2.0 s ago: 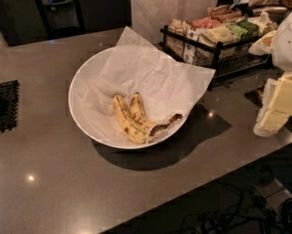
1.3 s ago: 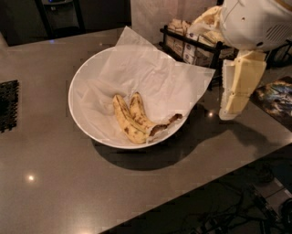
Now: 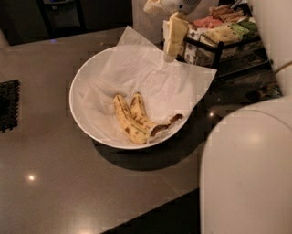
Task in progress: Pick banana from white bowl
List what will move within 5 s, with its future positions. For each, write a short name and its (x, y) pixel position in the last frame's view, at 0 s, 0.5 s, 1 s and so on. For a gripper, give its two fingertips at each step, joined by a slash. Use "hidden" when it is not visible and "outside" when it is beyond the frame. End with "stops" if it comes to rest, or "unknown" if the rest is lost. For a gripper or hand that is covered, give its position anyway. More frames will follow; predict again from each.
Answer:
robot gripper with yellow fingers: (169, 59)/(146, 10) (167, 49)/(148, 0) (155, 49)/(140, 0) (140, 62)/(129, 8) (130, 78)/(121, 27) (123, 86)/(118, 41) (114, 96)/(119, 52) (109, 103)/(120, 58) (107, 111)/(123, 66) (107, 125)/(128, 80) (103, 130)/(127, 84)

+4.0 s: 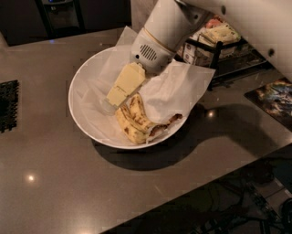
robot gripper with yellow fingers: (107, 111)/(123, 66) (107, 125)/(128, 80) (103, 130)/(127, 84) (96, 131)/(122, 84) (89, 132)/(117, 83) (92, 129)/(122, 85) (92, 133)/(122, 89) (93, 137)/(121, 93) (94, 133)/(121, 92) (95, 130)/(121, 92) (96, 129)/(122, 93)

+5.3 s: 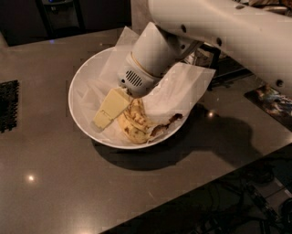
robot gripper with yellow fingers: (97, 128)/(122, 95) (94, 128)/(119, 96) (90, 128)/(114, 98) (103, 123)/(123, 100) (115, 117)/(131, 101) (111, 116)/(127, 99) (106, 115)/(123, 96) (105, 118)/(123, 99) (104, 122)/(123, 102) (105, 123)/(124, 103) (109, 120)/(127, 101)

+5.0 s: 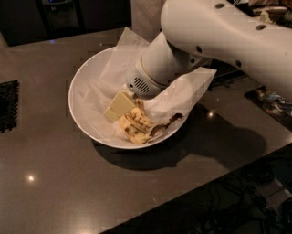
large yellow banana: (132, 124) (132, 124) (132, 124) (132, 124) (132, 124) (132, 125) (132, 126) (132, 126) (134, 128) (136, 128) (138, 128)
white paper liner: (140, 91) (140, 91) (140, 91) (140, 91) (140, 91) (139, 91) (139, 91) (138, 91) (136, 90) (134, 91) (133, 91)
robot gripper with yellow fingers: (109, 120)/(127, 101) (109, 120)/(127, 103) (109, 121)/(128, 105) (110, 122)/(128, 107) (111, 123)/(128, 108) (110, 124)/(127, 109) (109, 125)/(126, 111) (109, 124)/(125, 111) (109, 123)/(123, 112) (109, 122)/(120, 112) (110, 120)/(120, 110)

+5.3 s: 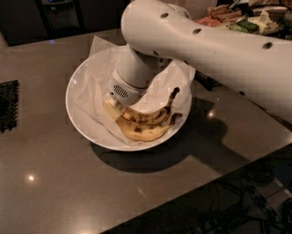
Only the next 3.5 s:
large yellow banana: (139, 127) (143, 126) (152, 118) (161, 108) (151, 96) (117, 69) (112, 64) (118, 68)
white paper liner: (132, 91) (132, 92) (132, 97) (133, 102) (131, 101) stops
robot gripper with yellow fingers: (110, 118)/(120, 110) (113, 118)/(123, 109) (122, 110)/(130, 101) (130, 98)/(136, 89) (123, 82)/(129, 71) (107, 57)/(113, 41) (108, 54)/(114, 34) (115, 58)/(120, 37)

